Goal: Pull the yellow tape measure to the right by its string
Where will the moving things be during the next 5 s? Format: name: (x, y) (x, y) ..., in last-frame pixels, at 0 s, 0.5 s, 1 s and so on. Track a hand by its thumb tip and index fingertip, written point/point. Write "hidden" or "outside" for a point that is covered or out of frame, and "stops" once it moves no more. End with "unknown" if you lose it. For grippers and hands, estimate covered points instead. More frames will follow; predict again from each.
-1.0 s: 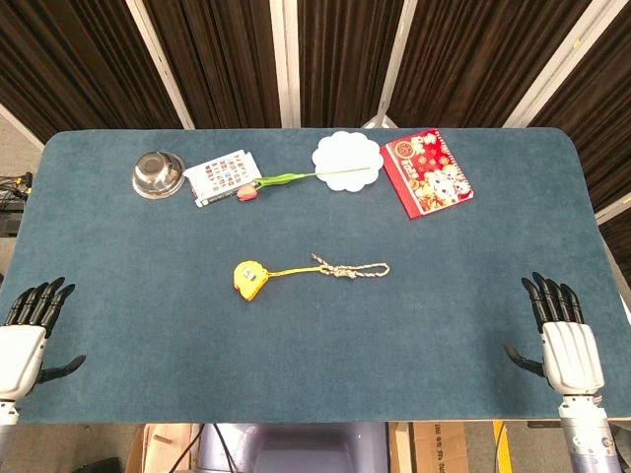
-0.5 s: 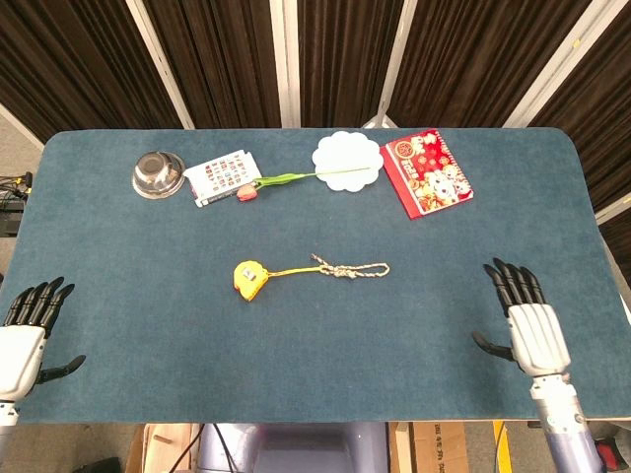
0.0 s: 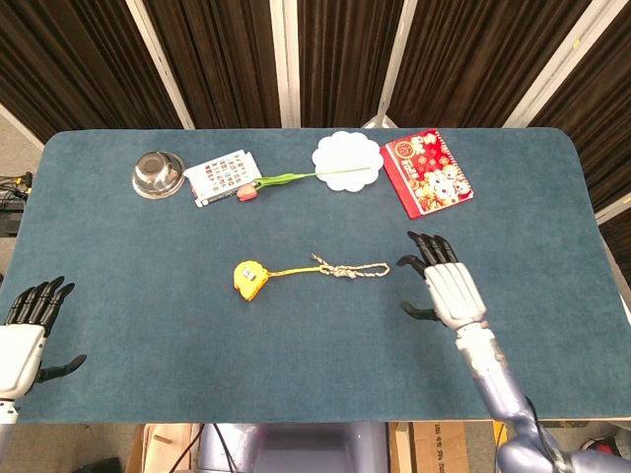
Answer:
yellow tape measure with string: (252, 278) (252, 278) (252, 278) (252, 278) (252, 278) (252, 278) (252, 278) (252, 278) (264, 278) (296, 278) (336, 278)
right robot hand: (402, 304)/(397, 264) (386, 293)/(383, 268) (381, 284)/(381, 270) (380, 277)/(380, 270) (380, 277)/(380, 270) (378, 276)/(379, 270) (379, 274)/(380, 268) (381, 270)/(381, 265) (398, 266)/(398, 261) (432, 263)/(434, 257) (474, 258)/(477, 252)

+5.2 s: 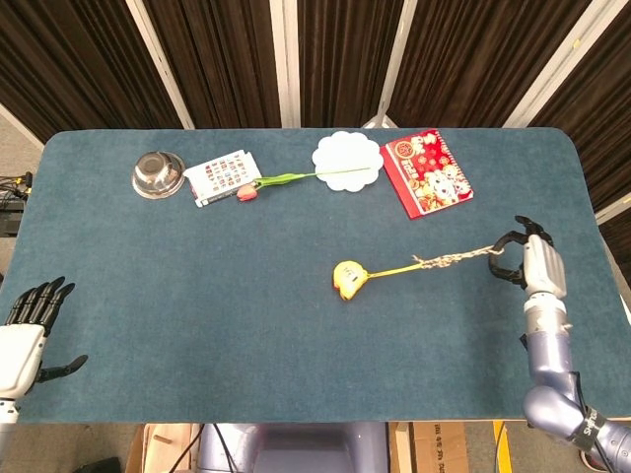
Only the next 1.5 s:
yellow tape measure with string: (352, 278) (404, 276) (431, 274) (449, 273)
right robot hand: (491, 256)/(494, 250) (546, 245)/(550, 238) (573, 240)/(578, 234) (589, 233)/(594, 227)

